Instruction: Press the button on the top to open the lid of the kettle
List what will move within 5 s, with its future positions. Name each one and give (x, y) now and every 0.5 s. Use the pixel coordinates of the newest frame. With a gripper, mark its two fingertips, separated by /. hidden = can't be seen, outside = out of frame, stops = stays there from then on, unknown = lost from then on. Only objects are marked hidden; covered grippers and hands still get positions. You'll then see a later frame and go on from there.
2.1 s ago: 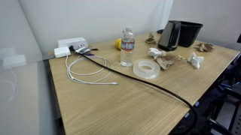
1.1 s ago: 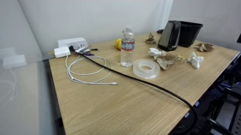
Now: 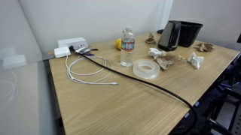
gripper: outside outside outside outside outside (231, 29)/(220, 34) (206, 25)/(193, 29) (205, 23)/(191, 27) (190, 4)/(174, 6) outside outside

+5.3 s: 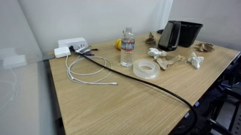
gripper: outside (188, 3)/(172, 3) (181, 6)/(170, 5) (181, 7)/(178, 7) (181, 9)/(180, 9) (180, 13)/(180, 13) (179, 16)/(179, 16) (178, 17)/(178, 17) (177, 19)/(176, 19) (176, 20)/(176, 20) (176, 21)/(176, 21)

